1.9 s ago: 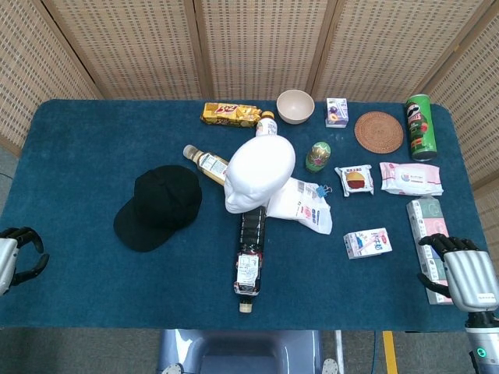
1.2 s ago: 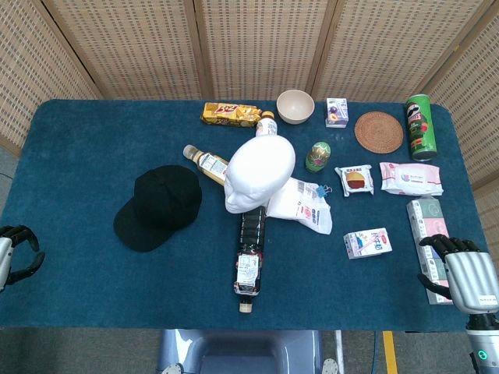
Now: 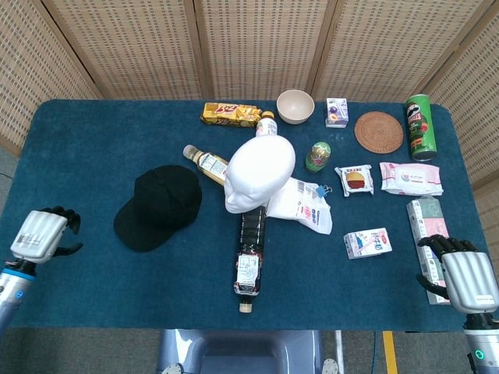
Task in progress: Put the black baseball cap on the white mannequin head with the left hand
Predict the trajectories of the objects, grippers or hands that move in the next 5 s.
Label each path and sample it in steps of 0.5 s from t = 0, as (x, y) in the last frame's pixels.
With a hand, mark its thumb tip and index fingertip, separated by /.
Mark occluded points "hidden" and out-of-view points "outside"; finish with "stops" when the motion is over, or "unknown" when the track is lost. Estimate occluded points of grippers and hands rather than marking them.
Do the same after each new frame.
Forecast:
black baseball cap: (159, 206) (159, 206) (159, 206) (163, 202) (170, 196) (179, 198) (183, 203) stops
left robot hand: (82, 245)/(76, 232) (109, 246)/(106, 233) (120, 242)/(119, 228) (129, 238)/(128, 223) (139, 236)/(138, 221) (154, 241)/(156, 224) (160, 247)/(166, 223) (149, 249)/(156, 219) (158, 248)/(162, 224) (163, 246)/(165, 224) (167, 243)/(169, 221)
right robot hand: (418, 277)/(418, 245) (420, 276)/(421, 245) (423, 276)/(424, 245) (426, 277)/(428, 246) (431, 278)/(433, 247) (436, 280)/(440, 249) (436, 281)/(441, 249) (434, 279)/(438, 248) (438, 282)/(442, 249) (442, 283)/(447, 250) (446, 284)/(451, 252)

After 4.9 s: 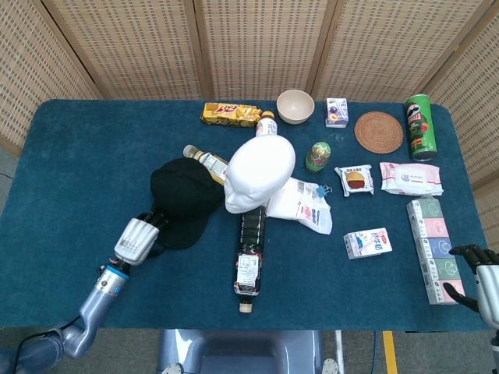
black baseball cap: (184, 202) (185, 193) (184, 175) (185, 162) (178, 149) (176, 129) (210, 107) (264, 104) (285, 124) (278, 146) (268, 158)
left robot hand: (166, 245)/(168, 223) (168, 234)/(170, 210) (163, 214)/(164, 187) (166, 196)/(165, 175) (155, 174)/(152, 158) (147, 147)/(143, 135) (178, 126)/(174, 114) (229, 126)/(226, 110) (249, 147)/(249, 131) (241, 171)/(245, 157) (231, 185)/(237, 172)

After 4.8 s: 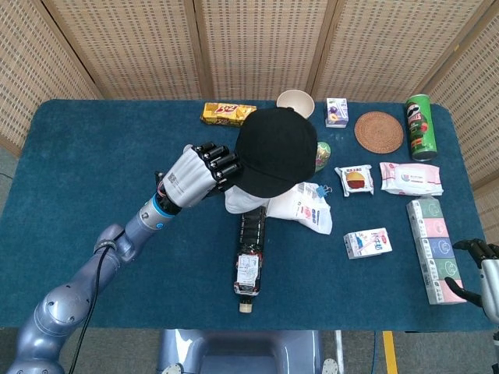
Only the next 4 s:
black baseball cap: (272, 153) (263, 164) (260, 167) (258, 168) (257, 169) (256, 170) stops
left robot hand: (234, 181)/(239, 167) (228, 191)/(234, 179) (225, 195)/(230, 184) (221, 192)/(228, 182) (220, 192)/(226, 181) (217, 190)/(224, 176) (213, 189)/(230, 164) (175, 193)/(189, 159) (153, 196)/(164, 156)
right robot hand: (446, 278)/(453, 247) (444, 277)/(451, 245) (445, 278)/(452, 246) (444, 278)/(451, 246) (444, 278)/(451, 246) (444, 277)/(451, 245) (444, 277)/(450, 245) (438, 273)/(444, 241) (435, 270)/(440, 238)

